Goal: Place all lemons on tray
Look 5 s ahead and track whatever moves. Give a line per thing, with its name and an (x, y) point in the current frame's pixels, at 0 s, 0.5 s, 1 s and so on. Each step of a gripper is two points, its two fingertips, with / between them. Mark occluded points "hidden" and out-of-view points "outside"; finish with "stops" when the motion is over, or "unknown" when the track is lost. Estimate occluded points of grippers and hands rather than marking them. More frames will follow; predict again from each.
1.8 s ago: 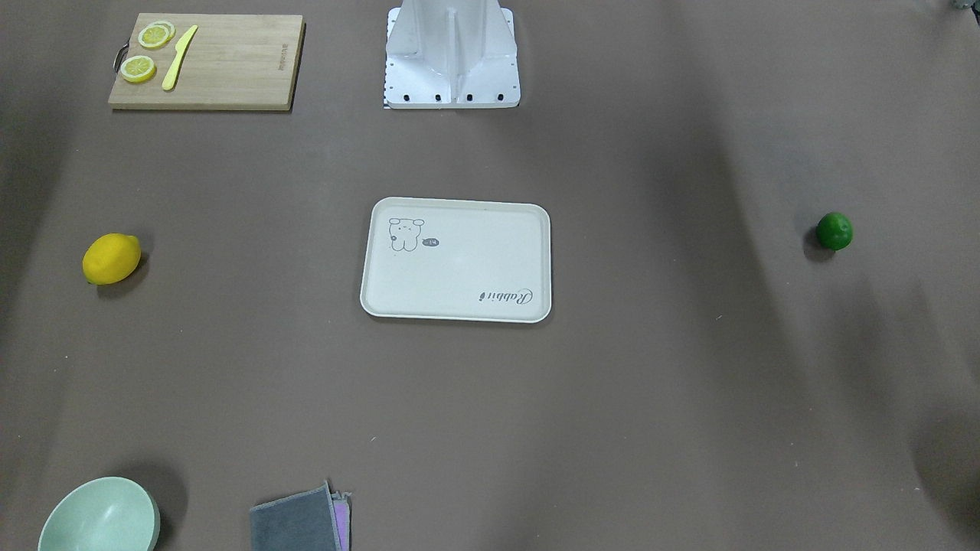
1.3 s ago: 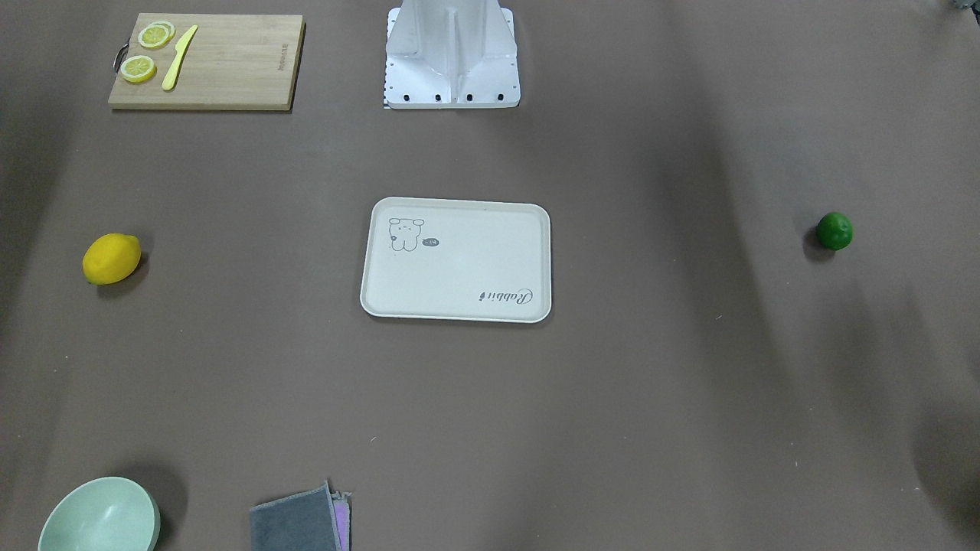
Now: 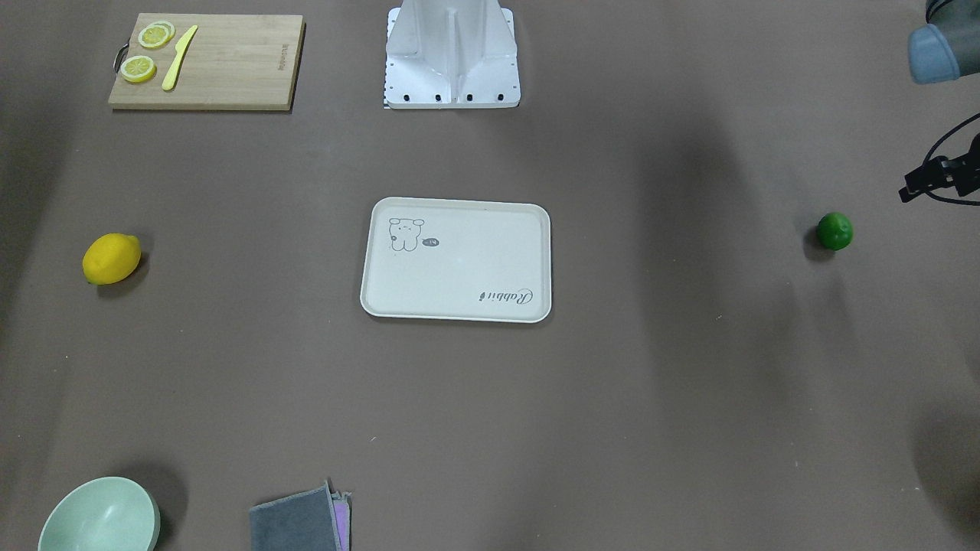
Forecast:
yellow lemon: (112, 259) (112, 259) (112, 259) (112, 259) (112, 259) (112, 259) (112, 259) (112, 259) (111, 261) (109, 265) (198, 266)
green lime: (833, 231) (833, 231) (833, 231) (833, 231) (833, 231) (830, 231) (816, 228) (801, 226) (733, 224) (638, 224) (596, 228)
robot's left gripper: (956, 191)/(904, 196) (913, 191)/(866, 198) (891, 203)/(847, 210) (871, 231)/(828, 239) (858, 229)/(815, 236) (854, 226)/(815, 231) (845, 227)/(820, 229) (823, 216)/(797, 219) (745, 223)/(718, 228) (648, 218)/(620, 226) (579, 204)/(552, 214)
robot's right gripper: outside outside outside (47, 291)/outside (86, 288)/(43, 265) (130, 271)/(86, 248) (141, 264)/(96, 242) (138, 268)/(91, 246) (133, 269)/(95, 252) (134, 275)/(100, 259) (208, 273)/(166, 269)

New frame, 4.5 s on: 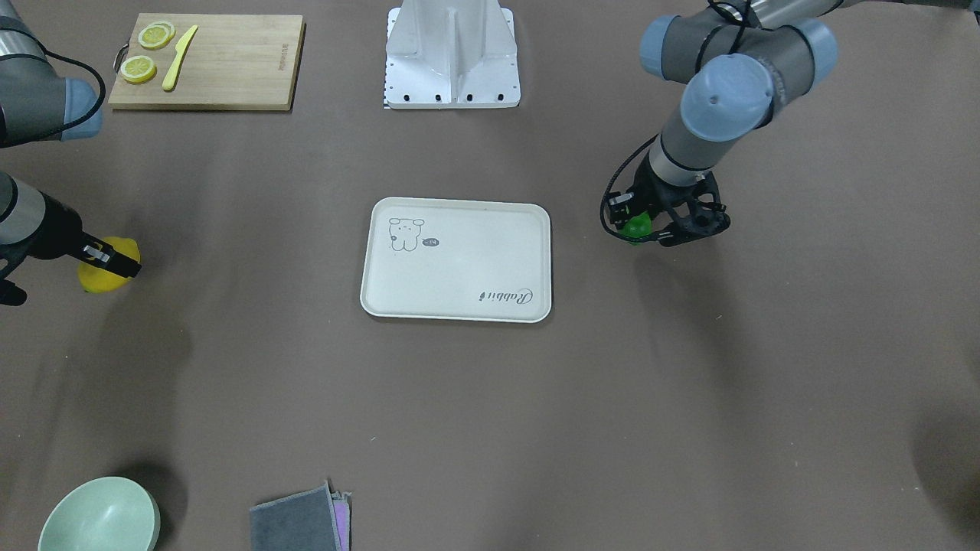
yellow lemon: (109, 265) (200, 266) (292, 267) (371, 268) (393, 267) (415, 266) stops
green lime: (635, 223) (595, 228) (555, 232) (522, 236) stops
robot's left gripper: (646, 218)/(618, 225) (577, 204)/(551, 214) (543, 215)/(518, 227) (531, 227)/(506, 242) (541, 215)/(501, 241) (599, 213)/(553, 233) (720, 221)/(670, 236) (814, 217)/(765, 225) (911, 200)/(860, 202) outside/(954, 185) outside
robot's right gripper: (135, 275)/(101, 259) (211, 272)/(169, 270) (334, 253)/(292, 263) (401, 261)/(363, 275) (420, 258)/(384, 271) (430, 252)/(393, 265) (429, 254)/(379, 270) (350, 278)/(289, 290) (150, 281)/(72, 295) outside outside

